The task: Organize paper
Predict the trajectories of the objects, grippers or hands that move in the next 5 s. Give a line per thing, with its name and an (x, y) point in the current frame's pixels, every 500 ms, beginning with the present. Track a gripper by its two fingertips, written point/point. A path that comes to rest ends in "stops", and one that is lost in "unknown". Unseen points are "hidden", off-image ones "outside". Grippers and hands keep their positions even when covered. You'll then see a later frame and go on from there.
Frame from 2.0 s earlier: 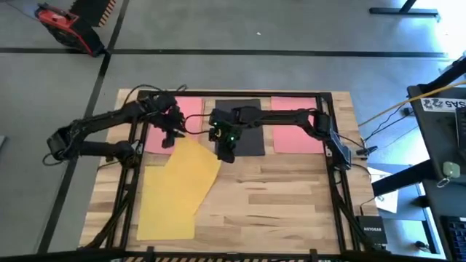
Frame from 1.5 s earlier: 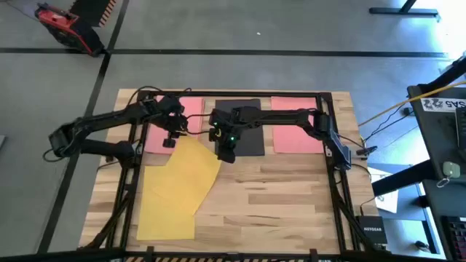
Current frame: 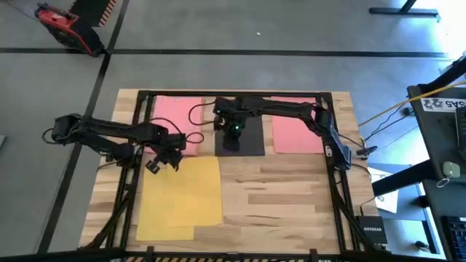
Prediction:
yellow paper sheet: (193, 191) (183, 200) (171, 203) (163, 204) stops
left gripper: (173, 168)/(178, 170) (161, 183)/(164, 185) (152, 191)/(155, 192) (146, 192)/(149, 194) (144, 193)/(147, 195) (144, 194)/(147, 195) (144, 194)/(147, 195) (142, 187)/(151, 192) (148, 179)/(162, 185) (162, 168)/(179, 171) (174, 156)/(192, 156)
right gripper: (229, 148)/(229, 137) (231, 146)/(231, 134) (233, 145)/(233, 133) (233, 145)/(233, 133) (233, 145)/(233, 133) (233, 145)/(233, 133) (233, 145)/(233, 133) (233, 145)/(233, 133) (234, 144)/(234, 133) (236, 141)/(236, 129) (240, 135)/(238, 124)

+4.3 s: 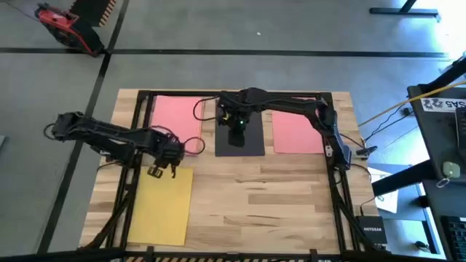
left gripper: (158, 173)/(174, 178) (169, 160)/(187, 162) (182, 149)/(198, 147) (189, 146)/(204, 143) (195, 142)/(210, 138) (188, 152)/(204, 150) (185, 157)/(201, 157) (182, 161)/(198, 162) (181, 162)/(198, 164) (182, 164)/(198, 166) (182, 166)/(198, 170)
right gripper: (234, 143)/(234, 132) (239, 137)/(237, 126) (242, 132)/(240, 122) (244, 131)/(241, 120) (246, 129)/(242, 118) (258, 120)/(252, 109) stops

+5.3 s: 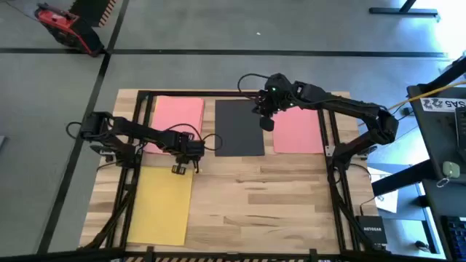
pink paper sheet: (175, 125) (175, 125) (180, 126) (185, 128) (185, 129) (185, 129) (185, 129) (185, 129) (185, 129) (193, 124) (202, 118)
left gripper: (182, 167)/(197, 172) (189, 165)/(201, 169) (198, 155)/(205, 157) (202, 146)/(206, 146) (197, 132)/(203, 130) (191, 126)/(196, 122) (185, 122)/(189, 119) (182, 122)/(186, 120) (181, 123)/(185, 121) (181, 119)/(184, 117) (181, 114)/(183, 112)
right gripper: (258, 122)/(252, 111) (258, 122)/(253, 111) (254, 127)/(246, 117) (237, 136)/(231, 128) (225, 150)/(220, 140) (216, 158)/(213, 146) (206, 159)/(204, 149) (202, 162)/(201, 152) (200, 162)/(199, 156) (204, 151)/(204, 147) (211, 138)/(210, 135)

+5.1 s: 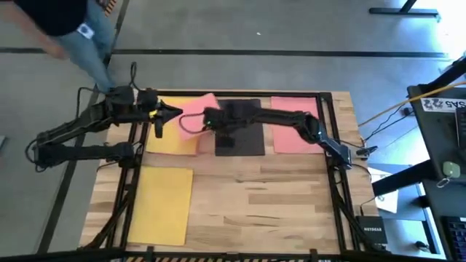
pink paper sheet: (204, 117) (228, 106) (248, 111) (264, 130) (280, 132) (289, 131) (294, 129) (296, 129) (295, 131) (294, 134) (294, 138)
right gripper: (212, 135)/(211, 132) (244, 113)/(243, 110) (257, 125)/(257, 122) (274, 145)/(273, 142) (290, 150)/(289, 147) (295, 154)/(294, 151) (301, 155)/(300, 153) (305, 154)/(304, 152) (302, 156)/(301, 153) (297, 161)/(296, 158) (291, 166)/(290, 163)

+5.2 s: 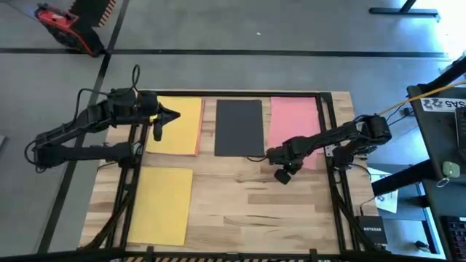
pink paper sheet: (293, 139) (293, 139) (293, 139) (293, 139) (293, 137) (294, 134) (295, 131) (296, 128) stops
right gripper: (289, 168)/(288, 164) (292, 166)/(295, 161) (297, 166)/(303, 161) (304, 168)/(311, 166) (308, 167)/(315, 165) (308, 164)/(315, 163) (303, 162)/(309, 160) (297, 160)/(304, 160) (296, 158)/(302, 157) (294, 156)/(300, 154) (289, 155)/(293, 150)

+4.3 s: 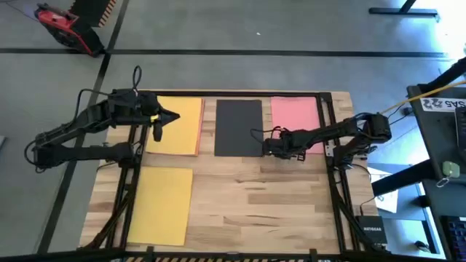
left gripper: (178, 117)/(180, 115) (177, 121)/(179, 119) (176, 124)/(178, 122) (182, 141)/(183, 135) (189, 157)/(193, 152) (192, 165)/(199, 163) (193, 167)/(201, 165) (193, 168)/(200, 166) (190, 169)/(196, 167) (190, 170)/(195, 168) (193, 171)/(198, 170)
right gripper: (296, 156)/(303, 156) (291, 155)/(296, 151) (285, 154)/(289, 147) (264, 143)/(258, 124) (261, 139)/(255, 119) stops

